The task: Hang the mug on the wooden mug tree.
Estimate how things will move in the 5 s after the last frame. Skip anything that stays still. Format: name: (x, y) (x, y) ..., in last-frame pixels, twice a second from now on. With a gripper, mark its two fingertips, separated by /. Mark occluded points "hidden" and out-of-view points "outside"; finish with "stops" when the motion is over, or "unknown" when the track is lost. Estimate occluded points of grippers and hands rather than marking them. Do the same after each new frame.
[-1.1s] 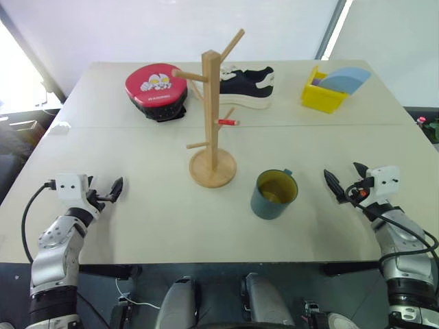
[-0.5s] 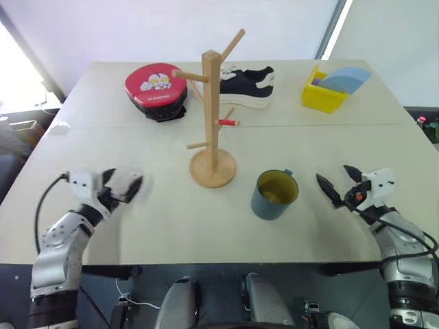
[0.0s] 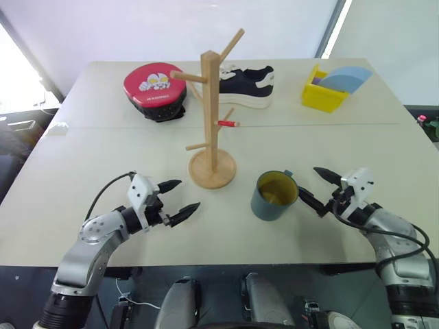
blue mug with yellow interior: (274, 195) (273, 193) (270, 191) (268, 189) (256, 177) (240, 163) (234, 149) (227, 148) (219, 148) (220, 148) (228, 148)
left gripper: (182, 181)/(200, 203) (188, 180)/(206, 203) (190, 180)/(209, 204) (193, 180)/(211, 204) (186, 176)/(204, 201) (177, 172)/(195, 196) (167, 162)/(185, 187) (167, 152)/(185, 178) (169, 146)/(187, 173) (169, 144)/(187, 170) (165, 141)/(185, 166)
right gripper: (294, 185)/(313, 168) (289, 179)/(302, 165) (284, 175)/(293, 167) (280, 172)/(283, 169) (267, 158)/(270, 154) (251, 141)/(254, 136) (244, 125)/(247, 121) (235, 124)/(238, 120) (226, 124)/(229, 120) (232, 124)/(239, 114) (256, 125)/(270, 99)

